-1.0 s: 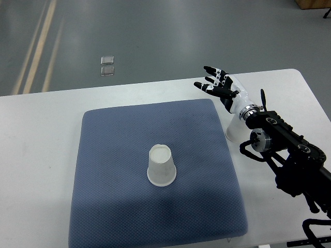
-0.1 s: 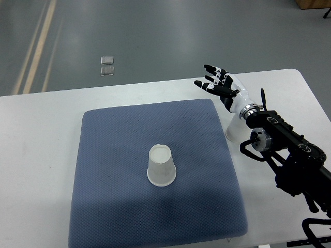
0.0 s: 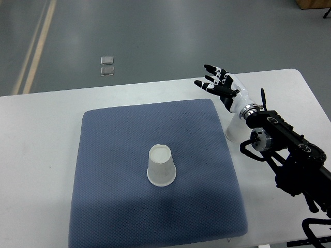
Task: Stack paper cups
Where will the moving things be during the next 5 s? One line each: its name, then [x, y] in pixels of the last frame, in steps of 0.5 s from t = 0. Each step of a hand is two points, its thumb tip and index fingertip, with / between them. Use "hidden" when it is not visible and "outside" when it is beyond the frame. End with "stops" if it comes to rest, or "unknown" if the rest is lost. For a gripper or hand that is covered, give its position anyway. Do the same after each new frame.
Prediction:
robot hand: [195, 82]/[204, 66] [197, 80]/[206, 64] [198, 79]/[206, 61] [225, 76]/[225, 51] [234, 113]/[221, 85] [240, 120]/[227, 94] [245, 127]/[233, 102] [246, 132]/[232, 108] [246, 128]/[231, 106] [249, 126]/[234, 107] [249, 123]/[236, 106]

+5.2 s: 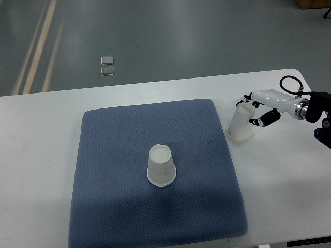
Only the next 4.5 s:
white paper cup: [241, 122] [209, 120] [178, 118] [153, 121] [154, 137] [156, 140] [159, 146] [160, 153] [161, 159] [161, 163]
robot hand: [249, 121]/[236, 105] [221, 117]/[201, 101] [192, 113]/[166, 97] [168, 115]/[138, 99] [167, 130]/[137, 119] [168, 134]/[140, 125] [171, 132]/[146, 120] [172, 117]/[153, 97] [174, 102]/[160, 75] [176, 92]/[167, 61]

